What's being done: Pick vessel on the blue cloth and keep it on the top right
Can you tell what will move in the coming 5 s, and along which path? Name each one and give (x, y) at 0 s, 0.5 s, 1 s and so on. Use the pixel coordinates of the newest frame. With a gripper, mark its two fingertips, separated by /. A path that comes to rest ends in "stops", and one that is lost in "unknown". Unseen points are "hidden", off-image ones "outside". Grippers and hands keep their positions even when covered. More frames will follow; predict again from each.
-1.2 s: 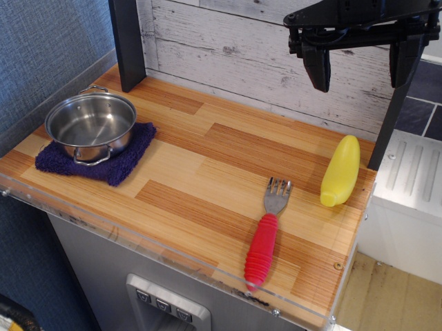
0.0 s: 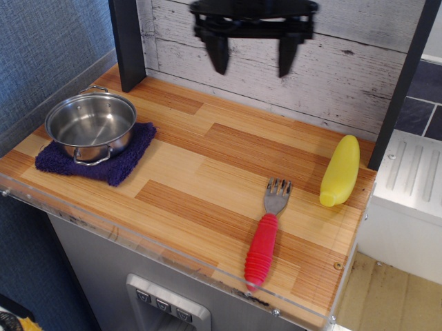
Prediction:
steel pot: (92, 127) (92, 127) (92, 127) (92, 127) (88, 129) (80, 134) (90, 136) (124, 128) (200, 114) (254, 120) (283, 132)
dark blue cloth: (97, 150) (97, 150) (97, 150) (97, 150) (95, 151) (92, 153) (94, 156) (109, 156) stops
black robot gripper: (222, 74)/(282, 77) (178, 83)/(234, 90) (131, 103)/(184, 110) (94, 122)/(145, 129) (103, 138)/(142, 143) (114, 141)/(130, 144) (124, 136)/(138, 139) (157, 122)/(167, 125) (231, 107)/(242, 110) (287, 116)/(300, 119) (316, 133)/(330, 136)

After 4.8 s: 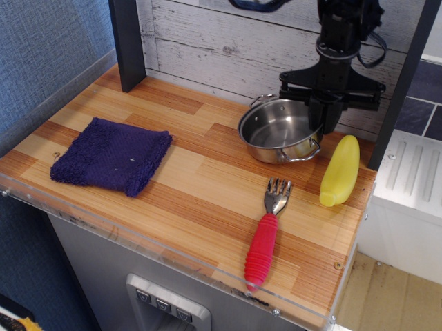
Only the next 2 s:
black robot gripper: (314, 130)/(327, 133) (313, 138)/(334, 141) (288, 147)/(337, 154) (301, 133)/(356, 139) (308, 110)/(365, 112)

